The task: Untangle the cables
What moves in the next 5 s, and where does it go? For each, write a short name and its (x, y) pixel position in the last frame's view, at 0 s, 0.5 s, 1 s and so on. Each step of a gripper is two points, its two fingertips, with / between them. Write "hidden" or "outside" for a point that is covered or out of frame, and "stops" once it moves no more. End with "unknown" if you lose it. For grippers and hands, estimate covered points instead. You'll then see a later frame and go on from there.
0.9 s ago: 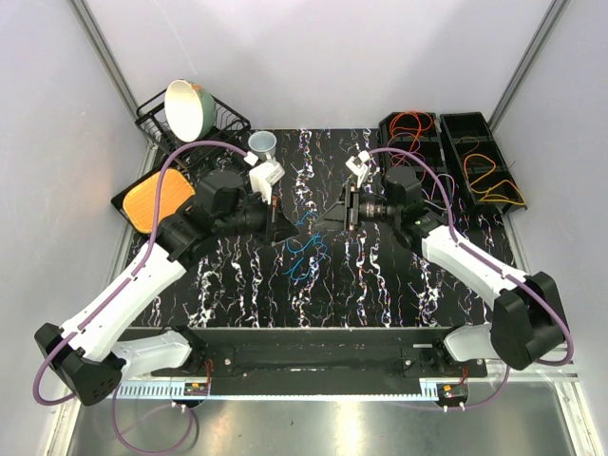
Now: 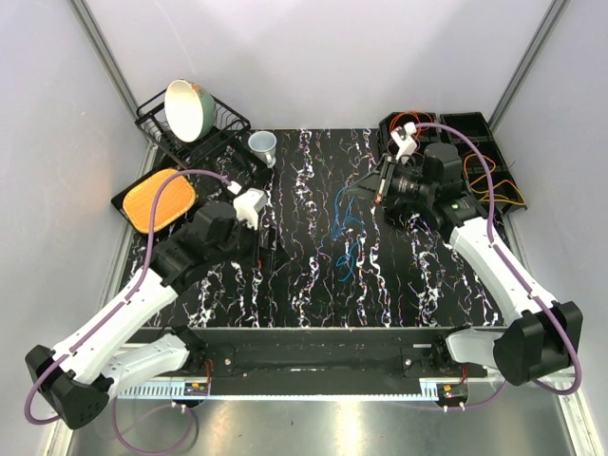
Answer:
blue cable: (347, 233) (361, 152) (431, 98) (440, 116) (419, 121) (415, 145) (413, 145) (413, 159) (412, 155) stops
left gripper: (289, 256)/(278, 272) (254, 249)/(250, 274) (236, 247)/(232, 273) (233, 248)/(229, 274) (233, 248)/(229, 274) (233, 248)/(229, 274) (233, 248)/(229, 274) (233, 248)/(229, 274) (233, 248)/(229, 274) (236, 246)/(231, 271) (239, 242)/(233, 266)
right gripper: (347, 188)/(348, 191) (376, 103)/(378, 106) (449, 47)/(450, 51) (455, 56)/(457, 59) (441, 78)/(443, 81) (428, 112)/(430, 115) (425, 114)/(427, 117) (420, 150)/(424, 156) (425, 112)/(440, 126) (426, 116)/(443, 131) (416, 171)/(428, 187)

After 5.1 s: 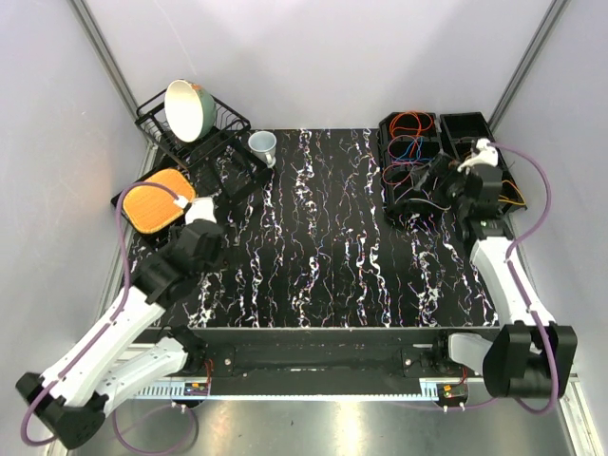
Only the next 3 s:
left gripper: (239, 241)/(234, 266) (244, 238)/(236, 259) (229, 222)/(219, 237) (226, 223)/(214, 238) stops
right gripper: (415, 177)/(427, 193) (413, 204)/(423, 220) (416, 214)/(426, 231) (418, 215)/(428, 231) (421, 219)/(428, 236) (425, 211)/(427, 229) (426, 212)/(427, 230)

